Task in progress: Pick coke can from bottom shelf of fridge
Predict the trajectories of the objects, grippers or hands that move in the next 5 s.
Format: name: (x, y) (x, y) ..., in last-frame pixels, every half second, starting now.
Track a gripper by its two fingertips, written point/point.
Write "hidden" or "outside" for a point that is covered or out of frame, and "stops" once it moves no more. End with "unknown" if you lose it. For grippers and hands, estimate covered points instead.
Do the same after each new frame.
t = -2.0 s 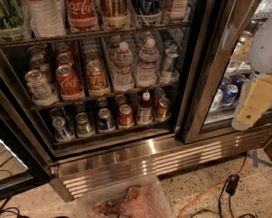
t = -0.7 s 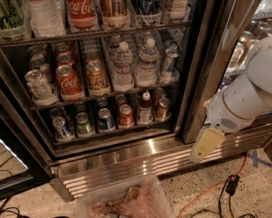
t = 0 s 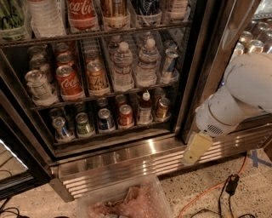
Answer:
robot gripper with yellow fingers: (185, 163)/(197, 110) (172, 172)/(190, 127) (163, 173)/(184, 133) (158, 170)/(180, 135) (152, 168)/(176, 136) (140, 160)/(169, 132) (128, 153)/(162, 127) (125, 153)/(159, 127) (117, 152)/(150, 125) (110, 152)/(143, 125) (105, 153)/(137, 126)

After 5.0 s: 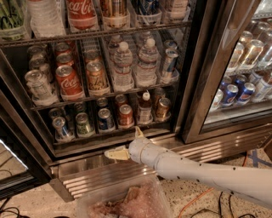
robot gripper with yellow fingers: (105, 153)/(137, 126) (101, 149)/(133, 125) (100, 146)/(132, 123) (100, 142)/(133, 121) (100, 138)/(133, 119) (105, 132)/(133, 117) (105, 131)/(133, 117) (109, 127)/(133, 117) (113, 123)/(133, 116) (113, 121)/(133, 115) (112, 119)/(133, 113)

